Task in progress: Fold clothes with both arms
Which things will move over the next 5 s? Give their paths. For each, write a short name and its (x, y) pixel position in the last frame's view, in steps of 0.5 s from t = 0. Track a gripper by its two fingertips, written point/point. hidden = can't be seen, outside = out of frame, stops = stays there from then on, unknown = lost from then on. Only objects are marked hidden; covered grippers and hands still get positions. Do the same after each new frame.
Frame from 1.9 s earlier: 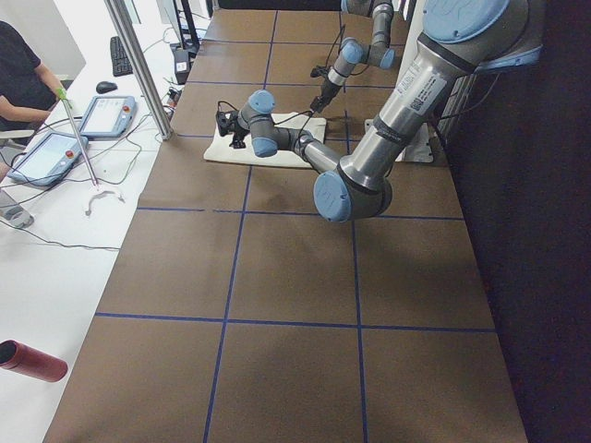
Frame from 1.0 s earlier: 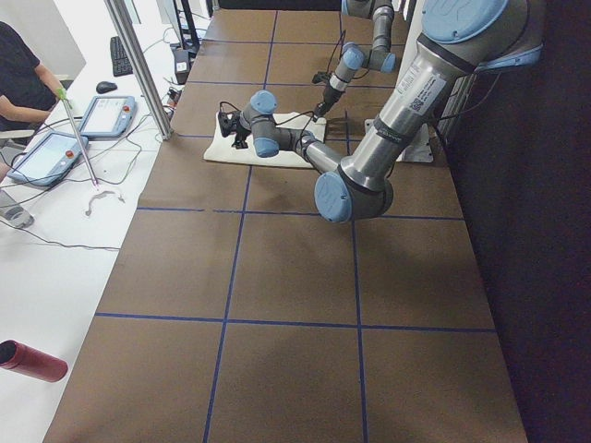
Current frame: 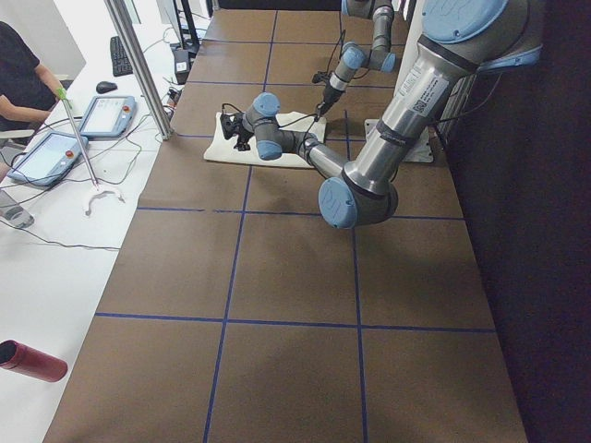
robot's left gripper: (235, 148)/(233, 137) (272, 151)/(269, 140) (313, 162)/(307, 150) (324, 163)/(319, 153) (325, 167)/(320, 158) (323, 158)/(323, 158) (331, 132)/(331, 132) (310, 124)/(310, 124) (271, 138)/(271, 137) (249, 142)/(249, 142) (240, 146)/(240, 145)
robot's right gripper: (316, 121)/(316, 121) (317, 114)/(318, 114) (318, 112)/(319, 112) (318, 112)/(319, 112) (318, 112)/(319, 112) (318, 112)/(319, 112) (324, 102)/(324, 102) (309, 96)/(309, 96) (280, 101)/(280, 101) (264, 108)/(264, 108) (260, 112)/(260, 112)

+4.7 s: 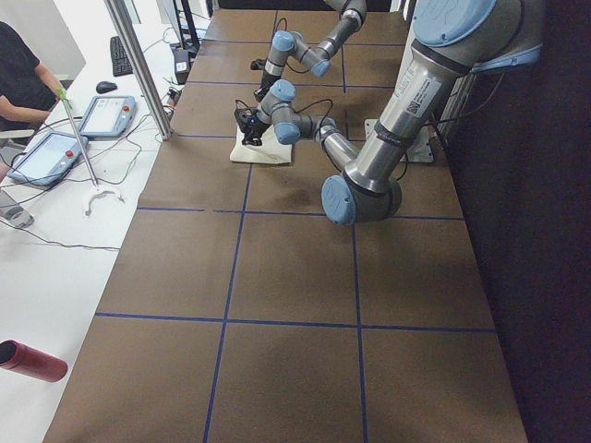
robot's left gripper: (245, 143)/(245, 143) (238, 147)/(238, 143) (240, 151)/(238, 141) (243, 145)/(242, 143) (248, 147)/(248, 147) (243, 153)/(243, 153) (232, 153)/(232, 153) (214, 157)/(214, 156) (209, 169)/(209, 168) (192, 193)/(193, 192) (195, 233)/(197, 229)
robot's right gripper: (261, 110)/(262, 110) (260, 112)/(260, 112) (256, 109)/(261, 107) (256, 101)/(267, 98) (266, 117)/(271, 114) (259, 117)/(259, 117) (248, 115)/(248, 115) (236, 99)/(236, 99) (240, 70)/(240, 70) (248, 26)/(248, 26) (272, 2)/(272, 2)

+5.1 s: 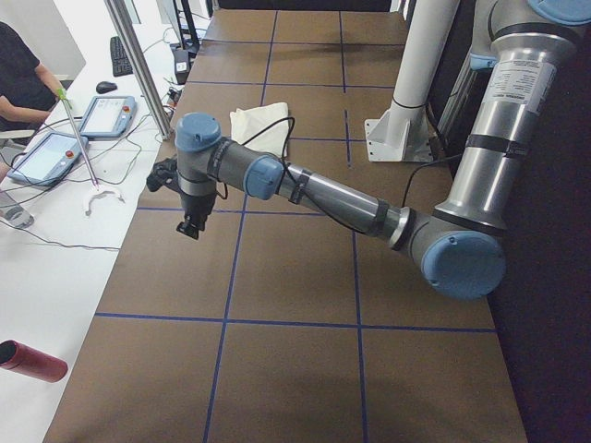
robot's left gripper: (202, 246)/(207, 239) (236, 287)/(248, 257) (240, 298)/(251, 266) (240, 306)/(250, 273) (233, 308)/(243, 275) (237, 316)/(246, 282) (232, 313)/(243, 280) (229, 313)/(241, 280) (230, 322)/(240, 289) (235, 328)/(244, 294) (234, 326)/(243, 292)
robot's right gripper: (277, 1)/(277, 1) (286, 4)/outside (287, 7)/outside stops

